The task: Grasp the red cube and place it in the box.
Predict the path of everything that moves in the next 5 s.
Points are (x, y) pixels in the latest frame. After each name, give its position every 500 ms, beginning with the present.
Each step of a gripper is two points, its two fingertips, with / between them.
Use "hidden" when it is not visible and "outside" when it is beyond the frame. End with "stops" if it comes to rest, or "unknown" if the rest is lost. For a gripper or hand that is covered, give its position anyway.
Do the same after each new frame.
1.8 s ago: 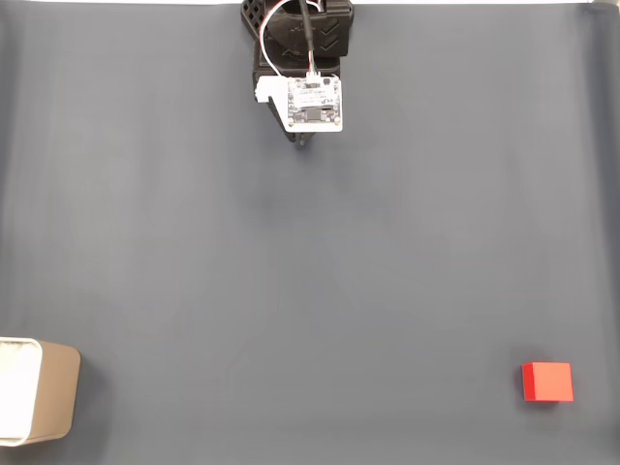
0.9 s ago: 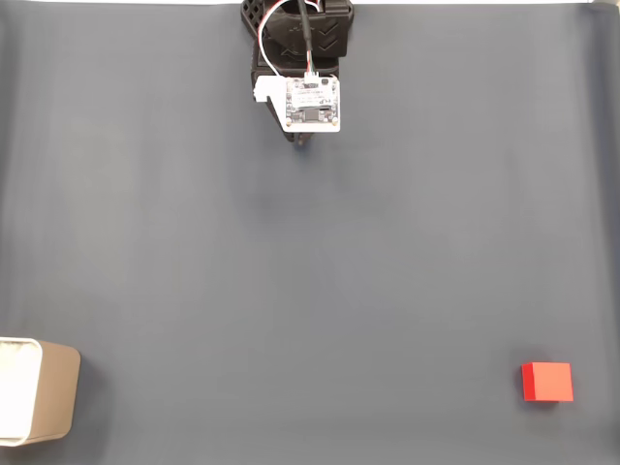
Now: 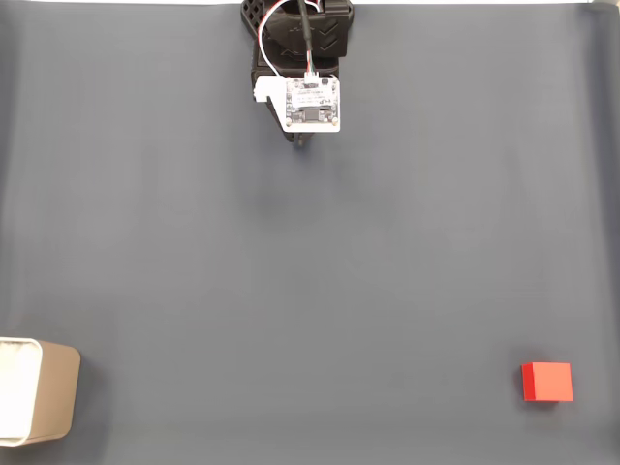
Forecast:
black robot gripper: (292, 140)/(300, 144) (292, 140)/(300, 144) (292, 140)/(300, 144) (291, 154)/(301, 158) (290, 170)/(300, 172) (290, 188)/(301, 190) (307, 201)/(318, 203) (356, 211)/(368, 211) (416, 231)/(428, 228) (457, 277)/(472, 271) (488, 322)/(509, 314)

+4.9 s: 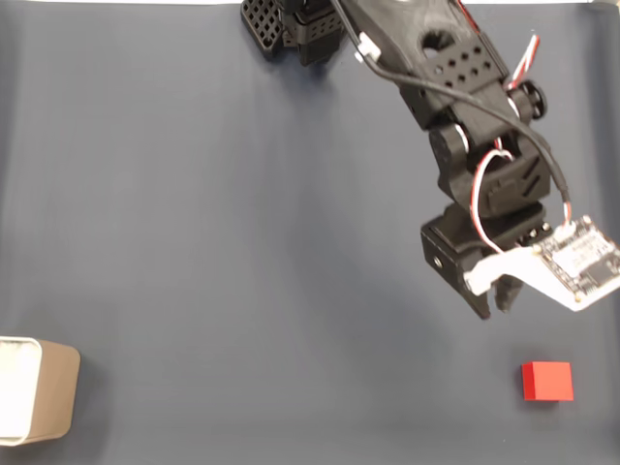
red cube: (547, 382) (547, 382) (547, 382) (547, 382) (547, 382) (547, 382) (549, 381) (555, 377) (559, 371) stops
black robot gripper: (485, 318)/(505, 311) (499, 341)/(528, 328) (513, 365)/(551, 344) (525, 387)/(575, 358) (520, 391)/(576, 361) (518, 393)/(577, 362) (522, 392)/(580, 361) (531, 389)/(585, 356) (538, 384)/(586, 354) (538, 384)/(576, 361) (537, 380)/(573, 360)

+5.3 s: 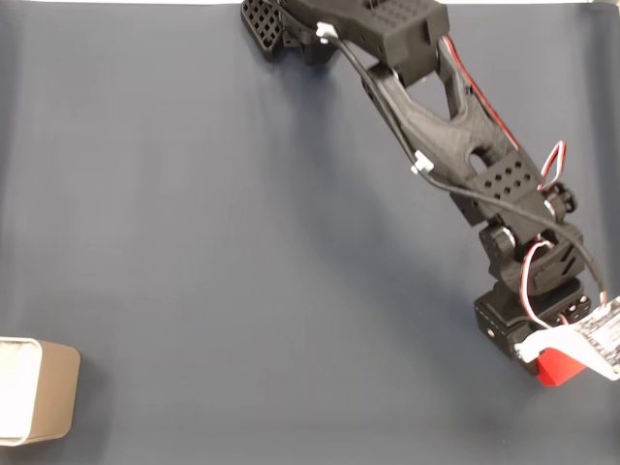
red cube: (559, 362) (511, 394) (394, 435) (262, 442) (141, 427) (43, 407) (19, 391) (0, 378) hidden hidden (14, 381)
black robot gripper: (536, 375)/(573, 356) (484, 407)/(532, 388) (365, 443)/(421, 436) (232, 451)/(295, 458) (112, 433)/(175, 452) (17, 410)/(72, 439) (7, 393)/(33, 425) (0, 378)/(2, 413) (0, 371)/(0, 407) (0, 368)/(0, 406) (0, 368)/(27, 420)

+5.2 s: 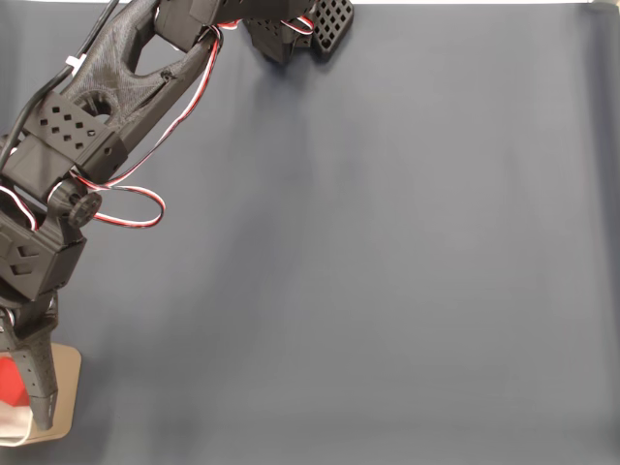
black robot gripper: (0, 368)/(45, 428) (0, 368)/(46, 429) (0, 372)/(35, 424) (22, 395)/(26, 408) (149, 405)/(166, 411) (333, 336)/(347, 339) (315, 254)/(328, 256) (296, 211)/(309, 213) (295, 192)/(306, 194) (295, 159)/(305, 162) (294, 141)/(303, 145)

